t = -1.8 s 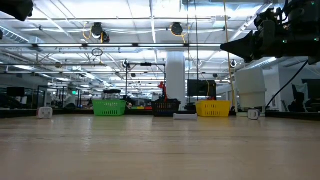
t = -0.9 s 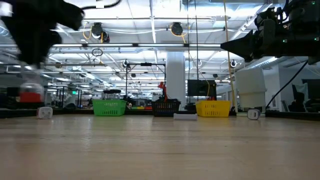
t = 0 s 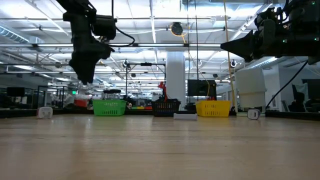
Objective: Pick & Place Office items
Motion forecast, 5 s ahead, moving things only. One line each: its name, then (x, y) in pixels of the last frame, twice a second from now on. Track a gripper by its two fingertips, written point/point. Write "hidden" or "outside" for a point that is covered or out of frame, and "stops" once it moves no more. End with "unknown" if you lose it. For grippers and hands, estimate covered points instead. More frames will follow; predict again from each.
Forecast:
clear stamp with red and black base: (83, 96) (93, 93) (94, 94) (95, 98) (95, 102) (96, 102) (96, 102) (96, 100) (98, 91) (99, 82) (103, 84)
robot's left gripper: (85, 85)/(89, 83) (94, 82)/(92, 81) (99, 83)/(95, 82) (100, 90)/(96, 89) (98, 90)/(96, 89) (97, 89)/(97, 89) (98, 91)/(98, 92) (95, 99)/(94, 100) (94, 98)/(93, 99) (97, 76)/(98, 76) (101, 80)/(105, 80)

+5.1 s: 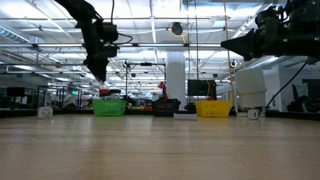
clear stamp with red and black base: (104, 84) (105, 99) stops
robot's left gripper: (101, 82)/(104, 82) (101, 93)/(104, 93) (102, 93)/(107, 94) (104, 93)/(108, 94) (102, 94)/(106, 94) (101, 88)/(107, 88) (104, 70)/(107, 67) (126, 52)/(126, 52) (128, 68)/(128, 68) (113, 75)/(113, 75) (108, 76)/(108, 76)
robot's right gripper: (221, 42)/(221, 42) (221, 42)/(221, 42) (221, 42)/(221, 42) (221, 42)/(221, 42) (221, 42)/(221, 42) (221, 42)/(221, 42) (221, 42)/(221, 42) (221, 43)/(221, 43) (220, 45)/(220, 45) (199, 61)/(199, 61) (195, 86)/(198, 87)

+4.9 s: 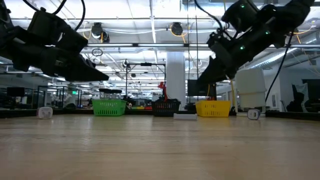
small white plug adapter: (254, 114) (254, 114) (254, 114) (254, 114) (254, 114) (254, 114) (247, 110) (230, 100) (214, 90) hidden hidden
robot's right gripper: (197, 82)/(199, 83) (194, 85)/(198, 85) (220, 79)/(218, 77) (259, 96)/(251, 90) (259, 100)/(250, 93) (260, 113)/(246, 105) (264, 116)/(254, 111) (249, 111)/(244, 108) (210, 84)/(214, 83) (207, 99)/(212, 99) (217, 99)/(222, 99)

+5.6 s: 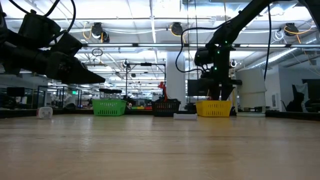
robot's left gripper: (105, 79)/(105, 79) (110, 73)/(110, 73) (110, 72)/(110, 72) (112, 74)/(112, 74) (110, 79)/(109, 79) (109, 83)/(108, 83) stops
robot's right gripper: (217, 104)/(224, 104) (215, 98)/(223, 98) (194, 74)/(195, 74) (196, 47)/(196, 47) (194, 55)/(194, 55) (192, 54)/(193, 55) (194, 71)/(197, 73) (188, 93)/(193, 93) (178, 76)/(183, 81) (189, 84)/(191, 85) (188, 81)/(191, 81)

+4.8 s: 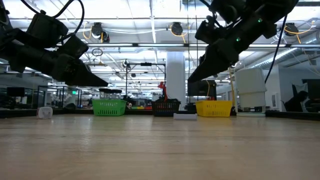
blue whiteboard eraser: hidden hidden hidden hidden hidden hidden hidden hidden hidden (236, 109) (201, 108)
robot's right gripper: (189, 79)/(189, 80) (194, 75)/(197, 78) (256, 64)/(254, 74) (309, 68)/(308, 74) outside outside outside outside outside (277, 97)/(272, 103) (190, 104)/(189, 104)

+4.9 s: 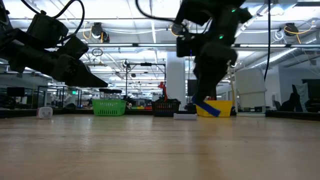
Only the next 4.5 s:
blue whiteboard eraser: (206, 107) (182, 114) (167, 119) (167, 119) (167, 119) (166, 119) (166, 97) (165, 87) (165, 96) (165, 106)
robot's right gripper: (198, 101)/(197, 101) (171, 116)/(170, 115) (163, 111)/(164, 108) (168, 114)/(172, 112) (166, 118)/(170, 117) (168, 123)/(170, 122) (167, 110)/(170, 110) (167, 79)/(172, 81) (164, 95)/(169, 96) (165, 97)/(169, 98)

